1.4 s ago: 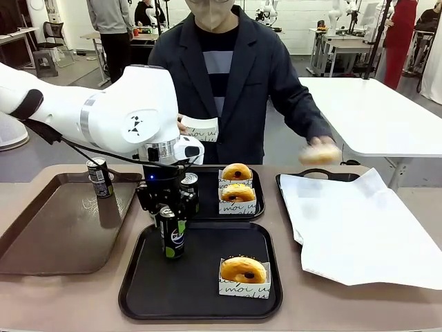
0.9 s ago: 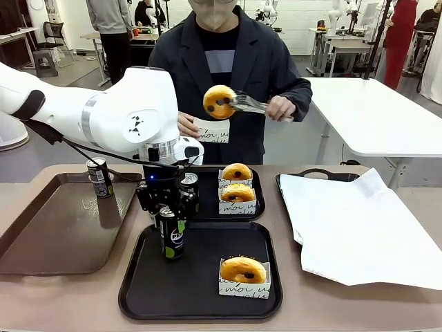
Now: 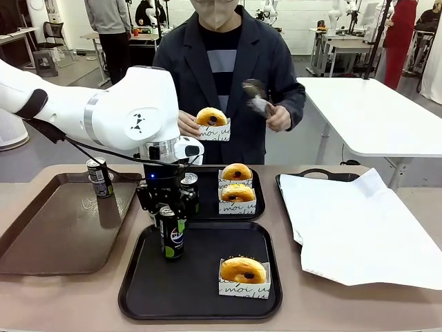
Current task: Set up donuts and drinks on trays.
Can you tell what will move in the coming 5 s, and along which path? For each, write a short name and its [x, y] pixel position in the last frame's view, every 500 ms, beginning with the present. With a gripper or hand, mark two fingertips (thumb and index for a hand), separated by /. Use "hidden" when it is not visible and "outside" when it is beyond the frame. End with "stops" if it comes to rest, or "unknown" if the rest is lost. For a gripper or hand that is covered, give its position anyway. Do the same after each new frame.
black Pepsi can: [172, 232] [172, 232] [173, 241] [170, 241] stops
glazed donut: [211, 120] [223, 118] [249, 145] [243, 198] [240, 229] stops
white printed paper box: [212, 129] [225, 129] [251, 159] [245, 208] [241, 237] stops
metal tongs: [259, 101] [280, 111] [283, 113] [287, 116] [287, 118] [279, 118] [271, 119] [264, 120] [262, 120] [267, 126] [269, 128]
hand on the left: [199, 120]/[202, 128] [209, 120]/[212, 128] [232, 145]/[234, 158] [229, 191]/[226, 208] [234, 189]/[229, 204] [243, 145]/[241, 153] outside outside outside outside outside
hand on the right: [270, 109]/[267, 122] [275, 124]/[268, 131] [278, 125]/[270, 131] [282, 123]/[275, 132] [281, 123]/[275, 133] [273, 125]/[267, 134] [267, 128]/[260, 135] [260, 130]/[253, 137] [256, 131]/[250, 138] [262, 136]/[256, 143] [264, 137]/[259, 145]
robot's left gripper: [181, 231]/[161, 226] [181, 231]/[162, 226] [181, 241]/[162, 234] [179, 242]/[160, 233] [183, 244]/[153, 229] [176, 219]/[145, 204] [120, 215]/[84, 200] [98, 214]/[61, 202] [101, 212]/[64, 200] [25, 152]/[3, 177] outside

